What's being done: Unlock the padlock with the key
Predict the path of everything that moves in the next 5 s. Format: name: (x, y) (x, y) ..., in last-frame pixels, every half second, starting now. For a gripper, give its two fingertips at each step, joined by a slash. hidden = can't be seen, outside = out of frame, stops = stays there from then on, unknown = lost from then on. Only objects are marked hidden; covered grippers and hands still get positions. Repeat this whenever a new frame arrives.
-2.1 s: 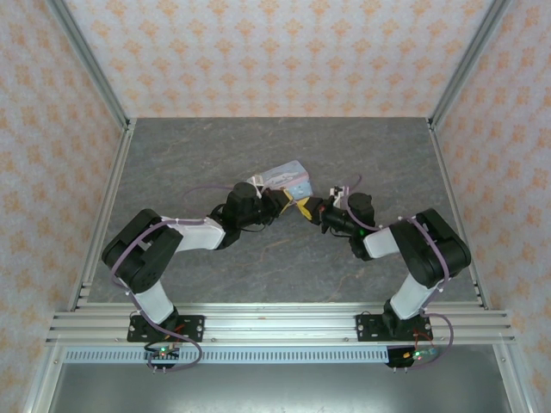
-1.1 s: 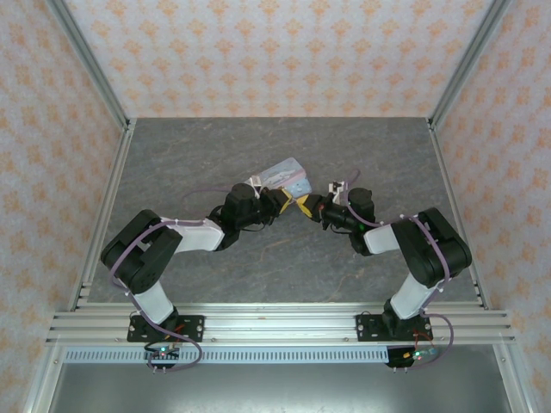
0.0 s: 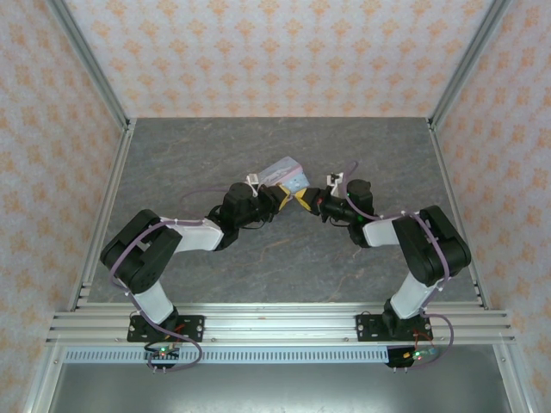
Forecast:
blue and pink tin box: (280, 182) (279, 182) (281, 183) (281, 183) (277, 189) (278, 191) (279, 190) (283, 192) (286, 194) (282, 197) (286, 199)
small blue padlock: (288, 195) (288, 195) (288, 197) (288, 197) (285, 203) (287, 206) stops
small metal key: (293, 196) (293, 195) (294, 198) (294, 199) (290, 206) (291, 210) (290, 211) (292, 213) (295, 216) stops
robot's left gripper: (289, 195)/(290, 194) (289, 195)/(289, 194) (290, 196)/(290, 195) (289, 197)/(290, 195) (286, 203)/(287, 201) (287, 206)/(288, 205) stops
robot's right gripper: (296, 195)/(296, 195) (296, 195)/(296, 195) (297, 198)/(297, 198) (297, 199)/(297, 199) (294, 206)/(294, 206) (295, 212)/(295, 212) (292, 214)/(292, 214) (295, 215)/(295, 215) (298, 218)/(298, 218) (297, 224)/(297, 224) (295, 223)/(295, 223)

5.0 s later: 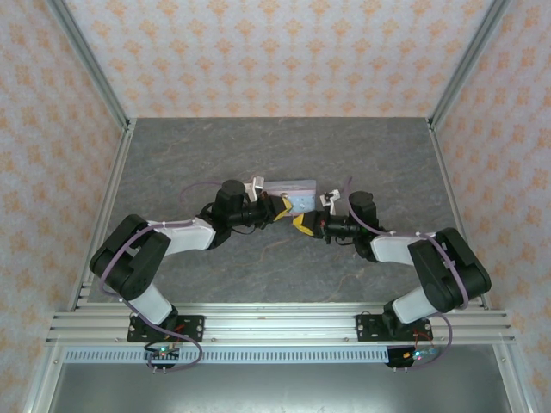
small metal key: (293, 219) (293, 219) (293, 218) (294, 217) (293, 215) (292, 214) (291, 213) (290, 211) stops
robot's right gripper: (295, 223)/(295, 223) (295, 222)/(295, 222) (295, 221)/(295, 221) (296, 220)/(296, 220) (295, 218)/(295, 218) (294, 216)/(294, 216) (294, 215)/(294, 215) (292, 212)/(292, 212) stops

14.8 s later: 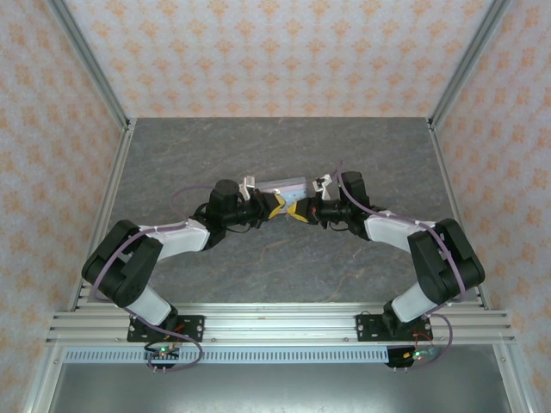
blue and pink tin box: (277, 197) (278, 197) (277, 196) (274, 192) (274, 191) (272, 191) (269, 191) stops
small blue padlock: (283, 204) (284, 204) (283, 202) (281, 200) (281, 200) (279, 200) (276, 197) stops
small metal key: (287, 210) (288, 210) (288, 208) (286, 204) (287, 205) (284, 203) (280, 201) stops
robot's left gripper: (283, 205)/(284, 203) (284, 205)/(285, 204) (284, 204)/(284, 203) (281, 201)/(281, 200) (281, 202)/(282, 201) (280, 201)/(280, 199) stops
robot's right gripper: (290, 212)/(290, 212) (292, 211)/(292, 211) (292, 208)/(292, 208) (289, 202)/(289, 202) (290, 205)/(290, 205) (287, 203)/(287, 203) (283, 203)/(283, 203) (279, 198)/(279, 198) (283, 201)/(283, 201) stops

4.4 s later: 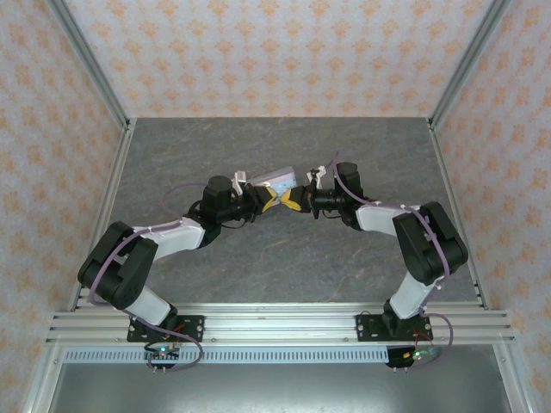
small blue padlock: (275, 196) (275, 196) (275, 197) (275, 198) (279, 204) (278, 208) (272, 209) (269, 211) (269, 212) stops
small metal key: (279, 200) (278, 200) (277, 200) (277, 202) (281, 220) (283, 229) stops
robot's left gripper: (276, 198)/(277, 197) (276, 198)/(277, 196) (276, 200)/(277, 199) (275, 197)/(276, 196) (277, 200)/(277, 199) (280, 211)/(281, 211) (272, 217)/(273, 216) (268, 214)/(274, 212) (262, 205)/(279, 196) (240, 192)/(259, 176) (230, 197)/(249, 180)
robot's right gripper: (282, 199)/(282, 199) (283, 200)/(283, 200) (282, 203)/(282, 203) (277, 198)/(277, 198) (279, 198)/(282, 205) (290, 198)/(295, 211) (296, 205)/(304, 217) (296, 219)/(308, 229) (290, 216)/(304, 223) (283, 219)/(297, 222) (283, 224)/(293, 225)

